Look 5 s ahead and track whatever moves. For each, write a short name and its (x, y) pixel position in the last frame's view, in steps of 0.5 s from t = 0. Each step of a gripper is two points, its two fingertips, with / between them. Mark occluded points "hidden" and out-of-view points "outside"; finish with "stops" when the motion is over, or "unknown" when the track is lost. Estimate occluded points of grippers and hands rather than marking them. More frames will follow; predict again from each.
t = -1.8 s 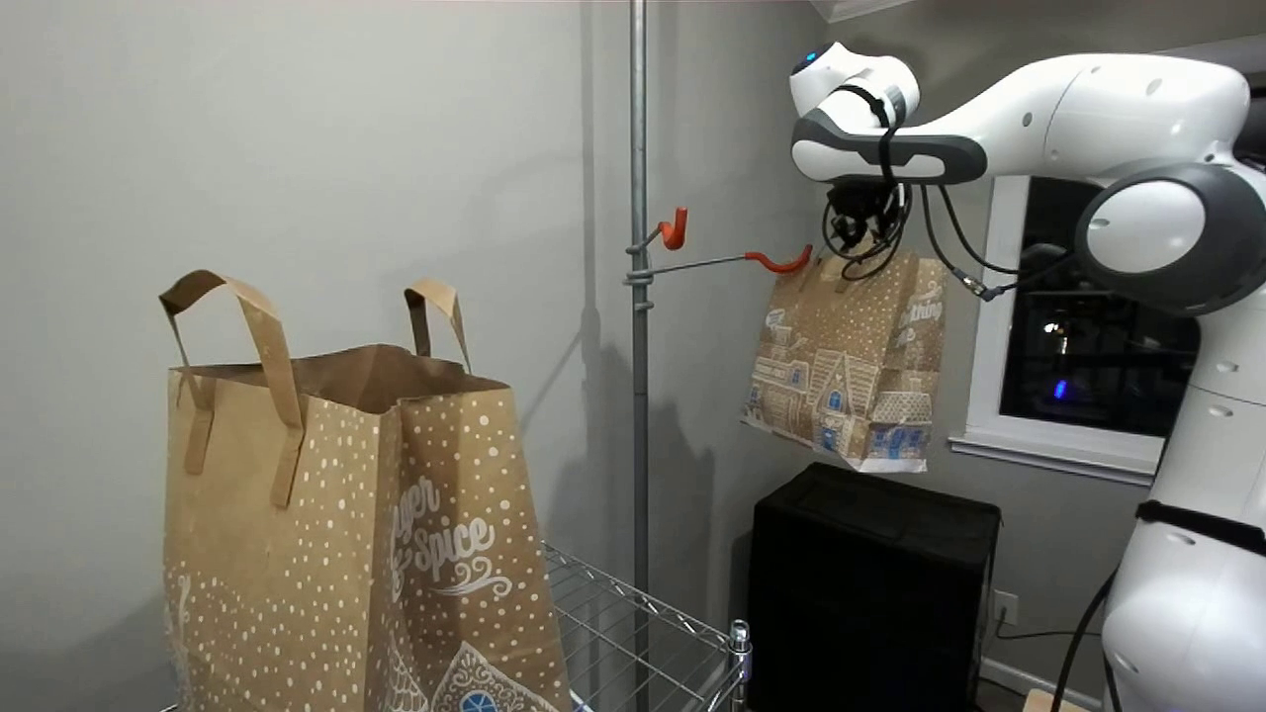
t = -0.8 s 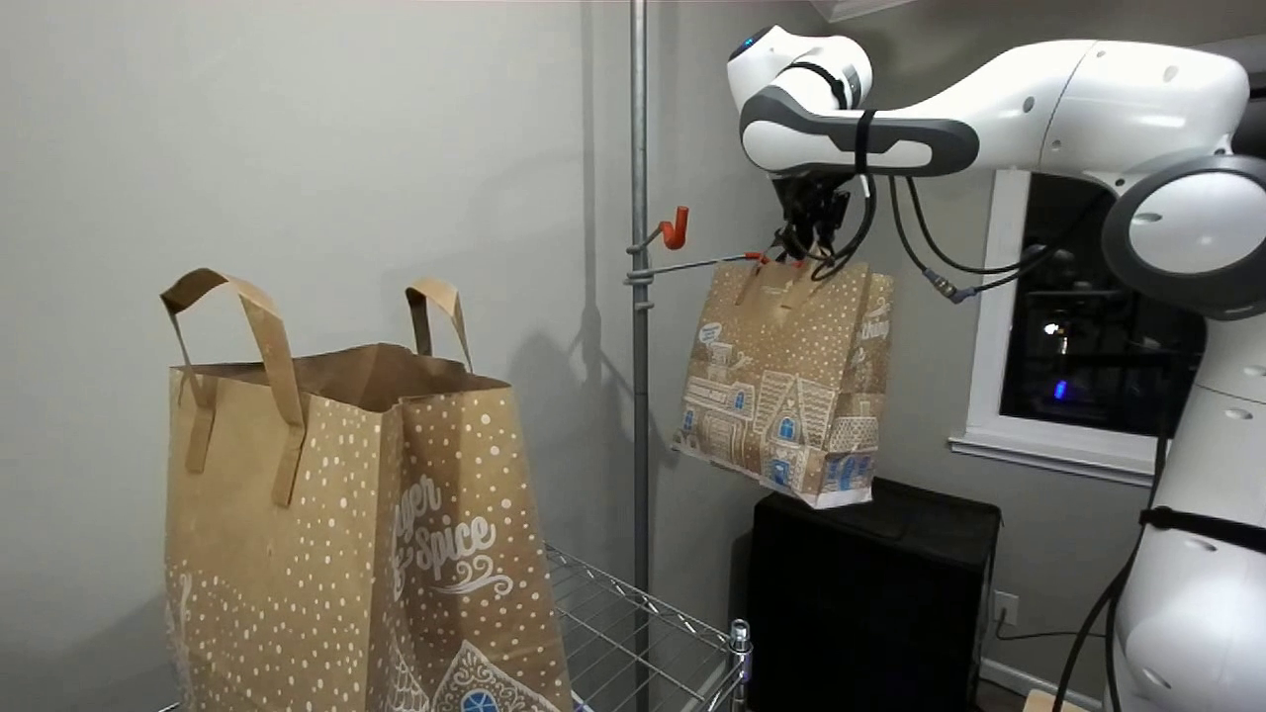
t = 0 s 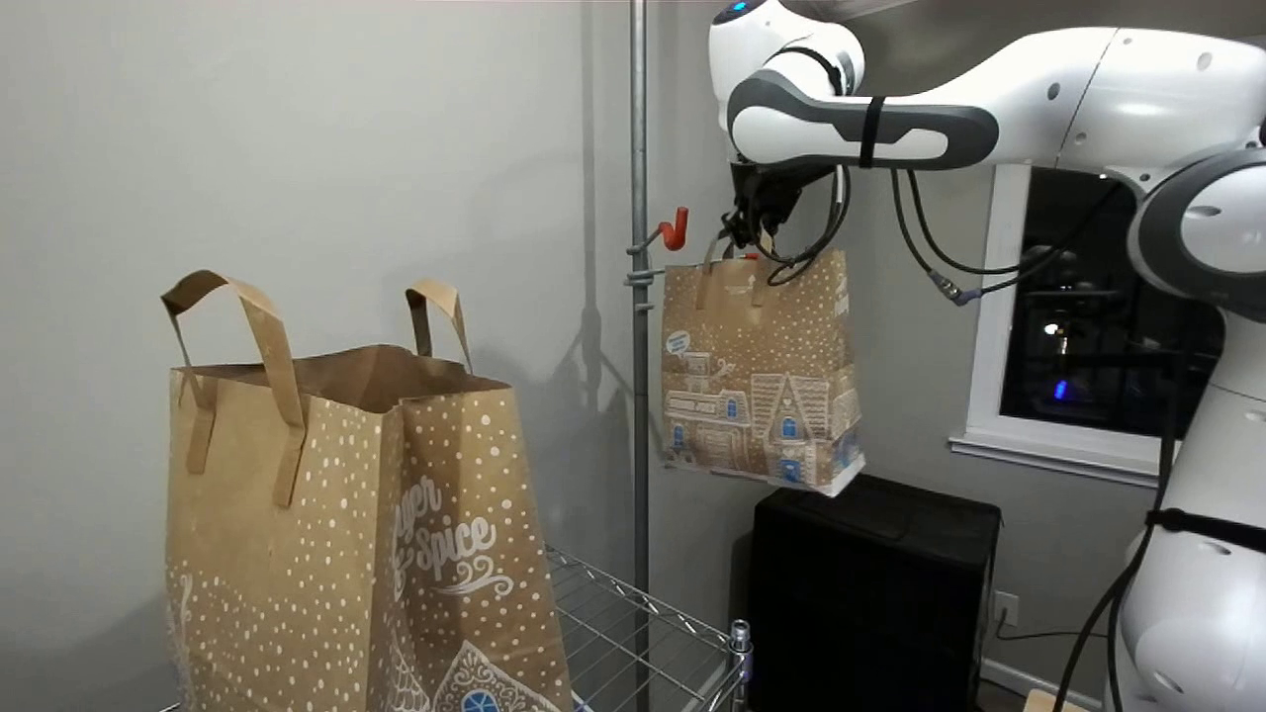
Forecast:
brown paper bag with gingerbread houses: (762, 370) (734, 366) (769, 357) (727, 365) (767, 403) (807, 442) (797, 475) (764, 485) (712, 490) (661, 489) (609, 487)
gripper: (770, 246)/(767, 248) (775, 240)/(772, 242) (770, 235)/(766, 236) (768, 236)/(765, 237) (788, 240)/(784, 241) (838, 275)/(834, 276) (823, 286)/(819, 287) (798, 282)/(794, 283) (727, 278)/(723, 279) (662, 281)/(657, 281) (640, 287)/(636, 288)

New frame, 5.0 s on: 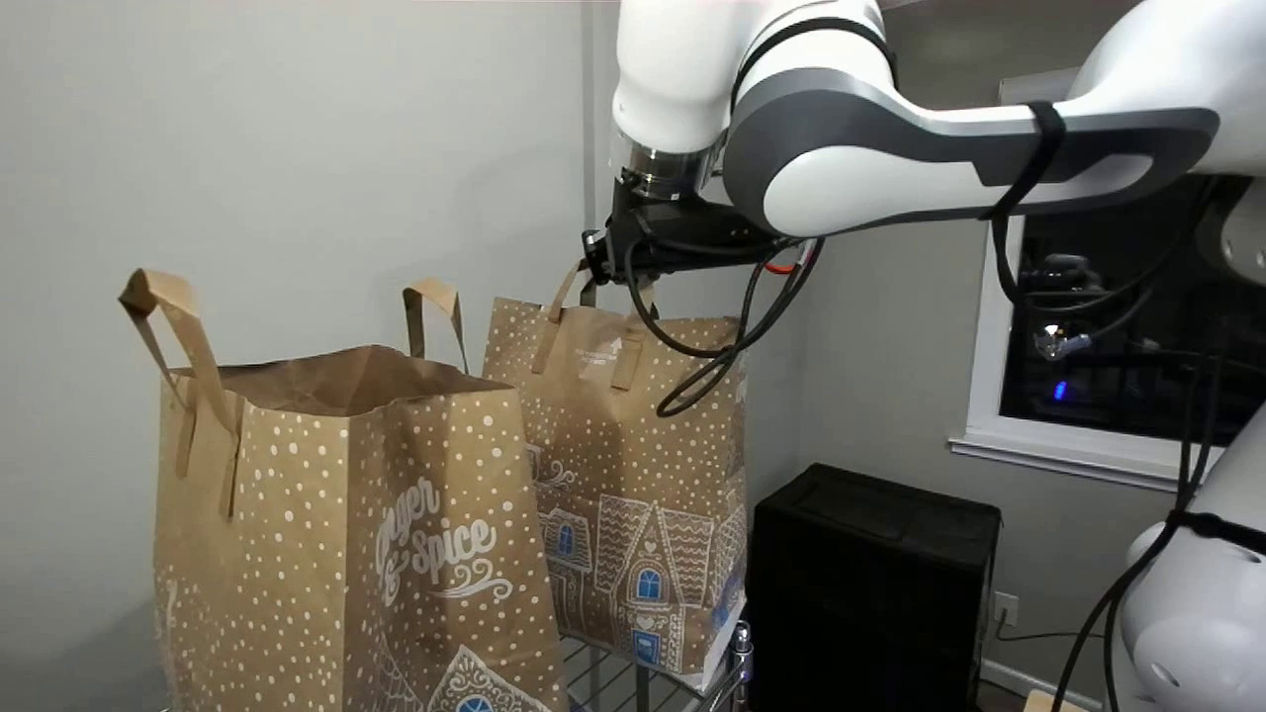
brown paper bag with gingerbread houses: (609, 487) (590, 501) (603, 514) (581, 507) (576, 530) (577, 536) (578, 536) (589, 534) stops
gripper: (640, 287)/(636, 288) (627, 294)/(623, 294) (630, 297)/(594, 300) (644, 294)/(570, 299) (649, 330)/(573, 344) (655, 353)/(584, 373) (655, 325)/(592, 344) (652, 318)/(599, 334) (648, 332)/(601, 352) (640, 332)/(594, 355) (654, 283)/(610, 308)

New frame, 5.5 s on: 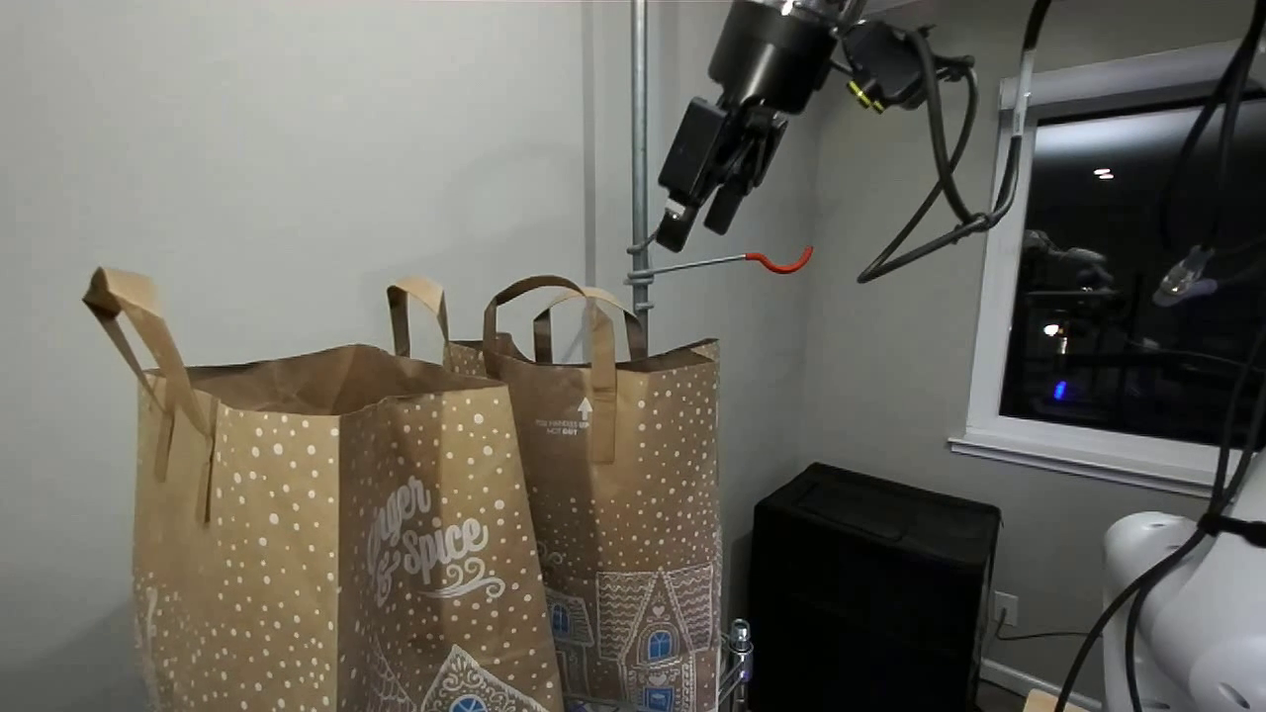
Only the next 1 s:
gripper: (715, 229)/(670, 243) (847, 190)/(799, 187) (893, 238)/(840, 236)

